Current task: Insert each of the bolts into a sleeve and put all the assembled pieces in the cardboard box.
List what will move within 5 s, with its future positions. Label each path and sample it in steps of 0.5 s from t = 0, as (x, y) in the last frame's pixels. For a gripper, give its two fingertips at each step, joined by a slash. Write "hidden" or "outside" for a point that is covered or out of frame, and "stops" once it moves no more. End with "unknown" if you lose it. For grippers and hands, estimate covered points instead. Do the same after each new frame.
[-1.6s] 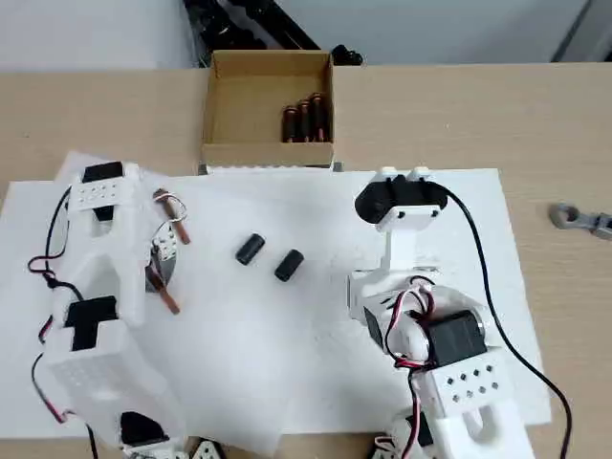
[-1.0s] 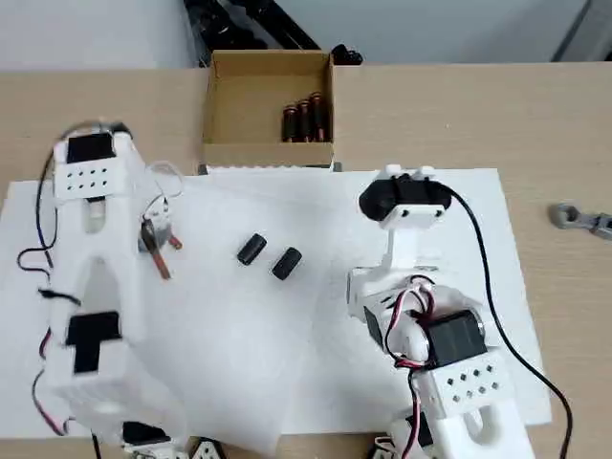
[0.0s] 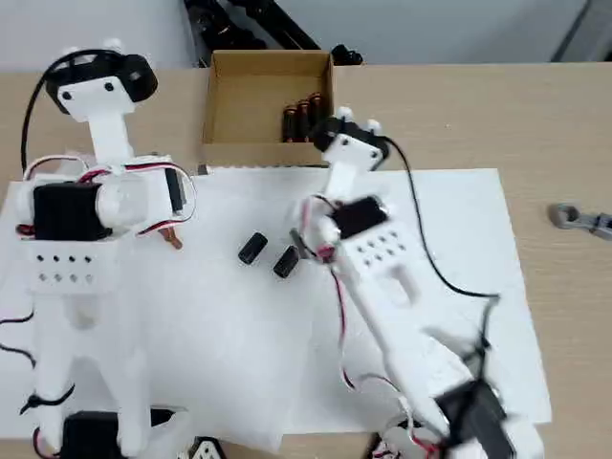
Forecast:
copper bolt: (158, 205) (159, 208) (160, 211) (161, 214) (161, 214) (161, 214) (161, 212) (160, 192) (190, 152) (243, 108) (267, 128)
black sleeve: (287, 262) (287, 262) (287, 262) (287, 262) (288, 263) (291, 263) (292, 257) (311, 232) (306, 226) (298, 216) (297, 216)
left gripper: (150, 208)/(164, 204) (151, 211)/(165, 207) (152, 214)/(166, 211) (153, 216)/(167, 213) (153, 216)/(167, 213) (153, 216)/(167, 213) (153, 214)/(167, 211) (152, 192)/(166, 189) (182, 150)/(199, 149) (234, 105)/(255, 104) (258, 124)/(278, 124)
right gripper: (298, 254)/(322, 263) (290, 256)/(317, 266) (281, 257)/(311, 270) (274, 258)/(307, 273) (276, 259)/(304, 272) (282, 259)/(300, 269) (288, 248)/(307, 255) (298, 239)/(319, 235) (292, 230)/(315, 220) (285, 217)/(307, 205) (284, 217)/(306, 202)

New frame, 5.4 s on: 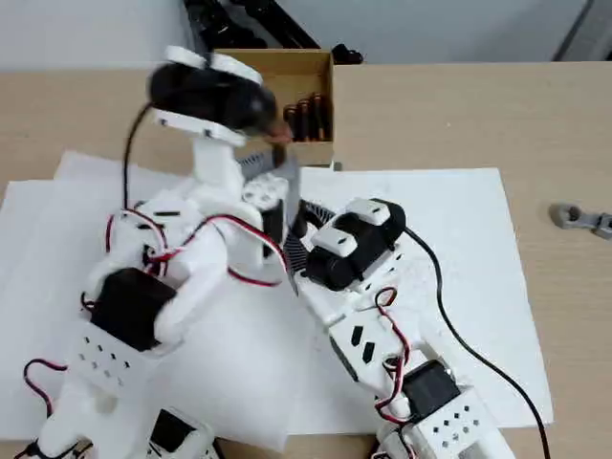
copper bolt: (281, 157) (285, 163) (289, 166) (293, 203) (296, 217) (301, 157) (292, 116) (284, 103) (276, 110) (268, 131) (261, 144)
black sleeve: (297, 218) (297, 219) (297, 219) hidden (297, 222) (301, 162) (292, 120) (284, 106) (276, 111) (267, 132) (261, 144)
left gripper: (273, 153)/(291, 153) (276, 158)/(297, 162) (281, 164)/(300, 166) (279, 186)/(313, 190) (235, 172)/(285, 179) (194, 174)/(205, 177) (193, 188)/(204, 191) (193, 194)/(204, 197) (193, 194)/(204, 197) (193, 195)/(204, 197) (194, 208)/(205, 211)
right gripper: (286, 219)/(307, 203) (286, 219)/(307, 203) (286, 220)/(308, 204) (286, 221)/(309, 205) (284, 220)/(308, 208) (289, 163)/(311, 151) (281, 124)/(301, 116) (274, 111)/(295, 106) (268, 114)/(290, 109) (275, 118)/(304, 111) (321, 103)/(350, 101)

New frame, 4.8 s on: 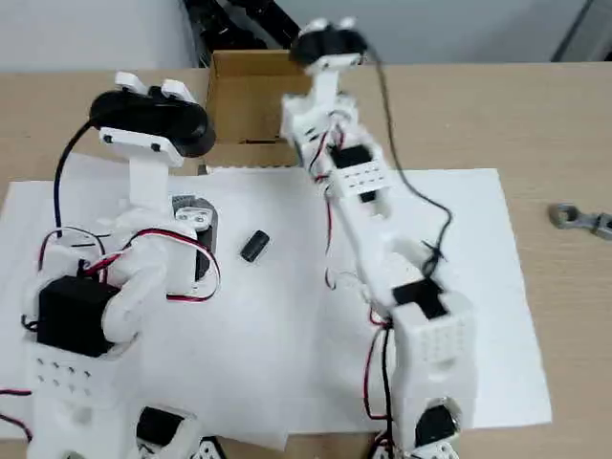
copper bolt: hidden hidden (162, 224) (162, 224) (162, 224) (161, 224) (160, 227) (160, 213) (157, 179) (142, 182) (127, 186)
left gripper: (193, 196)/(204, 199) (195, 226)/(208, 229) (164, 230)/(180, 230) (151, 237)/(166, 232) (145, 234)/(163, 224) (144, 228)/(163, 214) (150, 236)/(166, 225) (151, 219)/(164, 211) (150, 182)/(163, 176) (135, 186)/(149, 180) (120, 190)/(134, 183)
right gripper: (288, 105)/(317, 100) (372, 99)/(400, 101) (402, 166)/(427, 172) (380, 199)/(405, 204) (340, 220)/(366, 224) (305, 236)/(333, 239) (305, 236)/(333, 239) (293, 237)/(321, 243) (264, 238)/(291, 253) (256, 240)/(283, 256) (248, 242)/(276, 258)

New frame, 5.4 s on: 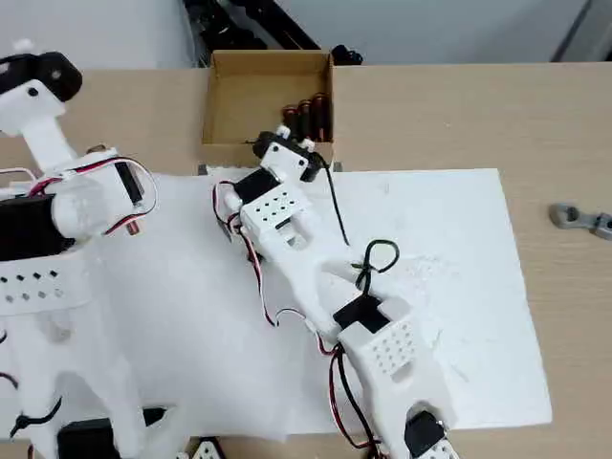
copper bolt: (115, 189) (115, 189) (115, 189) (143, 155) (171, 121) (199, 87) (220, 104) (240, 121) (261, 139) (275, 145) (278, 151)
black sleeve: (255, 251) (270, 271) (302, 231) (319, 225) (335, 219) (352, 212) (330, 212) (308, 212) (286, 212) (286, 215) hidden
thin white sheet: (156, 290) (162, 297) (185, 287) stops
left gripper: (108, 193)/(122, 186) (108, 193)/(122, 186) (108, 193)/(122, 186) (135, 159)/(152, 153) (163, 124)/(182, 120) (190, 90)/(212, 87) (211, 108)/(233, 106) (231, 126)/(253, 125) (251, 143)/(274, 143) (267, 149)/(288, 150) (269, 155)/(290, 157)
right gripper: (241, 243)/(270, 260) (256, 262)/(278, 273) (290, 222)/(312, 229) (305, 218)/(329, 220) (320, 214)/(346, 211) (336, 210)/(363, 202) (315, 214)/(340, 200) (294, 218)/(316, 197) (273, 222)/(293, 195) stops

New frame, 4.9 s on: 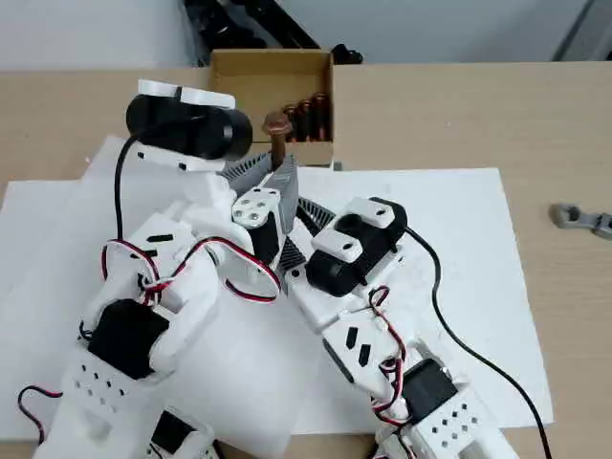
copper bolt: (278, 149) (274, 161) (278, 173) (283, 188) (282, 203) (278, 171) (271, 95) (268, 91) (270, 111) (255, 117) (227, 118)
black sleeve: hidden hidden hidden hidden (284, 213) (279, 176) (272, 100) (269, 95) (271, 113) (256, 121) (228, 123)
left gripper: (270, 153)/(291, 155) (266, 164)/(288, 165) (270, 173)/(291, 175) (273, 183)/(306, 189) (260, 186)/(309, 194) (217, 182)/(250, 188) (152, 197)/(163, 199) (132, 220)/(144, 221) stops
right gripper: (274, 223)/(295, 197) (274, 223)/(295, 198) (275, 222)/(296, 198) (277, 221)/(298, 199) (274, 222)/(295, 200) (268, 181)/(291, 162) (258, 103)/(282, 93) (257, 102)/(279, 93) (261, 117)/(288, 106) (277, 116)/(307, 107) (299, 108)/(328, 103)

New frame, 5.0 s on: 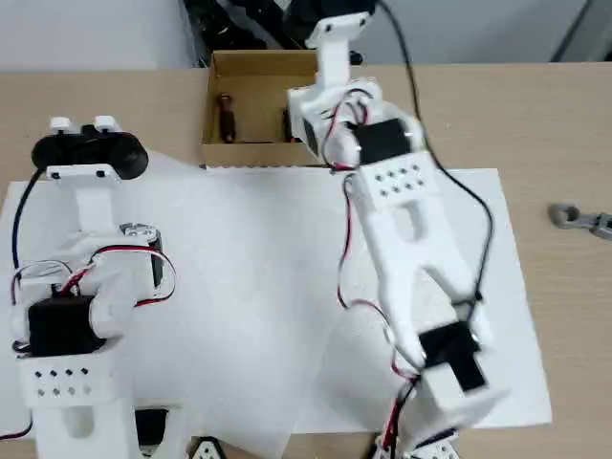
left gripper: (133, 224)/(144, 226) (129, 210)/(141, 212) (129, 211)/(141, 213) (143, 229)/(154, 231) (164, 272)/(174, 273) (166, 278)/(176, 280) stops
right gripper: (299, 108)/(328, 103) (343, 146)/(379, 142) (369, 256)/(391, 251) (369, 285)/(382, 280) (381, 311)/(391, 308) stops

